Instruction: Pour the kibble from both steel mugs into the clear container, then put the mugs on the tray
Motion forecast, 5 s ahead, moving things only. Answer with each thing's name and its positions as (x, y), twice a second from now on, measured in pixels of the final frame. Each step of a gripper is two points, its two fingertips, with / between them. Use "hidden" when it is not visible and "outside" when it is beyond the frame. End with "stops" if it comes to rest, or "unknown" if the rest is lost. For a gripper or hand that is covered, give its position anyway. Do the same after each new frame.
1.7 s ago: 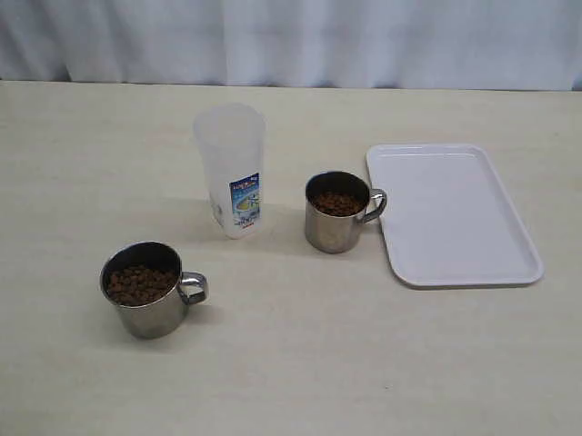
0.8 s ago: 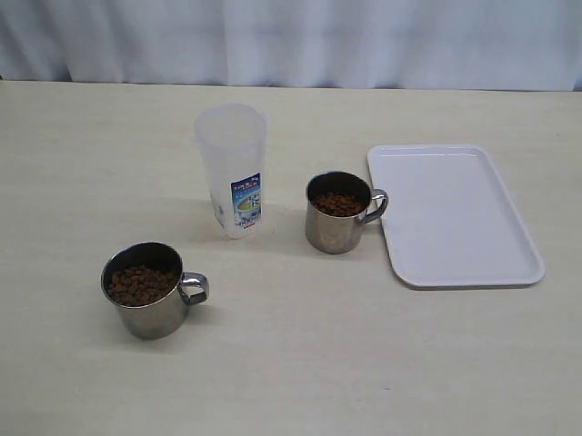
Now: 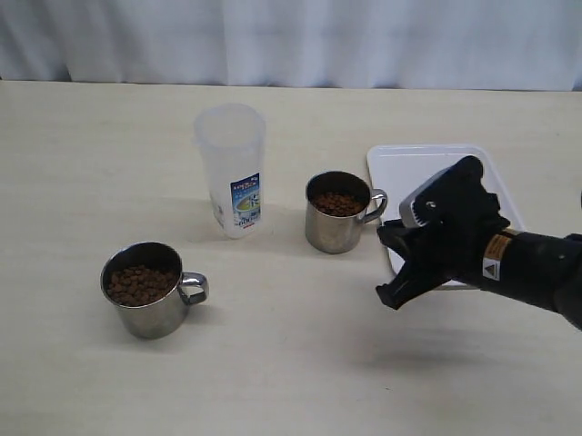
steel mug: (338, 212) (337, 211) (336, 210) (336, 209) (346, 198) (371, 172) (387, 150) (376, 142) (401, 142) (396, 114) (390, 86)
robot's right gripper: (383, 231)/(386, 229) (351, 232)/(359, 222) (328, 228)/(357, 195) (318, 223)/(346, 190) (310, 216)/(336, 184) (310, 211)/(334, 183) (369, 152)/(406, 128) (346, 152)/(390, 124) (378, 157)/(419, 136) (377, 129)/(421, 104) (398, 95)/(446, 61)

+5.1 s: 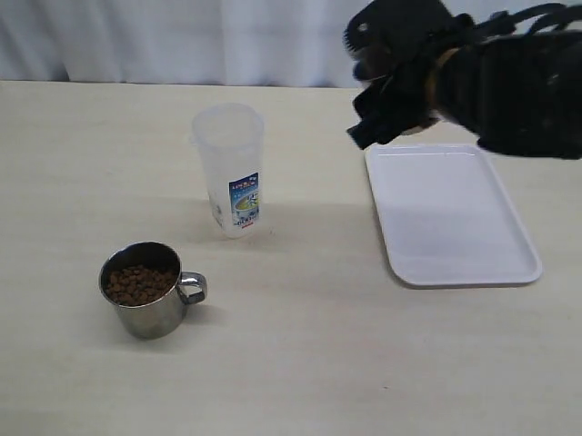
steel mug: (389, 80) (356, 70) (323, 60) (289, 50) (282, 48) (274, 45) (267, 44) (261, 45) (255, 45) stops
robot's right gripper: (368, 96)/(414, 57) (296, 86)/(333, 40) (264, 87)/(286, 34) (258, 97)/(266, 40) (262, 97)/(260, 39) (263, 94)/(257, 36) (258, 85)/(247, 28) (261, 83)/(243, 27) (254, 87)/(229, 34) (255, 86)/(228, 35) (257, 85)/(225, 37)

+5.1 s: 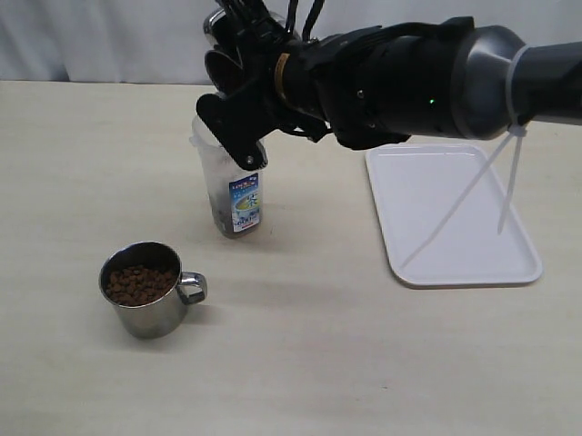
steel mug: (251, 47) (248, 44) (247, 44) (242, 45) (239, 46) (234, 49) (233, 47) (232, 44) (234, 56) (265, 58) (310, 60)
robot's right gripper: (257, 84)/(224, 38) (256, 79)/(222, 33) (258, 78)/(220, 34) (250, 80)/(211, 38) (253, 76)/(208, 42) (243, 78)/(195, 47) (250, 69)/(199, 42) (240, 69)/(187, 42) (239, 69)/(184, 48) (242, 82)/(191, 52) (233, 29)/outside

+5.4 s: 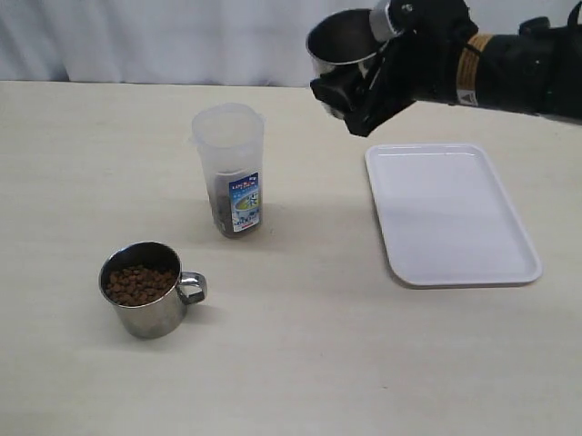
steel mug: (346, 62) (372, 125) (358, 151) (331, 173) (326, 185) (323, 190) (320, 197) stops
robot's right gripper: (317, 81)/(350, 43) (343, 145)/(368, 119) (328, 155)/(354, 133) (302, 191)/(323, 165) (299, 197)/(322, 166) (297, 212)/(317, 179) (304, 217)/(323, 183) (313, 176)/(338, 149) (404, 150)/(407, 148) (504, 244)/(508, 243) (541, 244)/(546, 241)

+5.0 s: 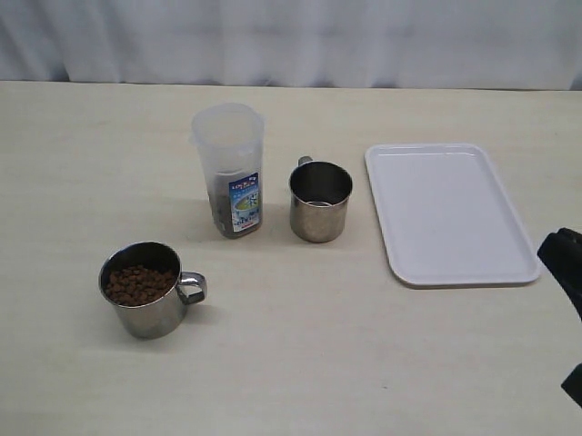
robot's left gripper: outside outside outside outside outside outside outside outside outside (90, 284)/(90, 284) (80, 278)/(130, 311)
robot's right gripper: (541, 244)/(546, 241) outside outside outside outside outside stops

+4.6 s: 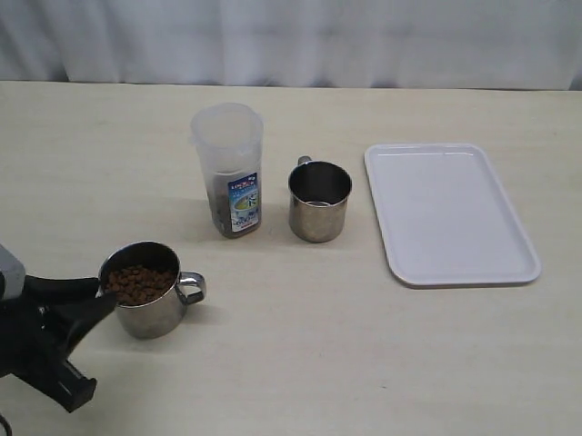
steel mug: (147, 290) (144, 283) (141, 277) (134, 269) (127, 261) (127, 258) (132, 252) (130, 240) (128, 236) (120, 217) (75, 163)
robot's left gripper: (98, 287)/(112, 298) (84, 279)/(134, 312) (109, 251)/(153, 287) (119, 241)/(162, 278) (109, 238)/(150, 271) (125, 232)/(161, 266) (131, 220)/(166, 254) (135, 208)/(165, 242) (135, 216)/(161, 244) (136, 208)/(161, 238) (48, 117)/(94, 143)

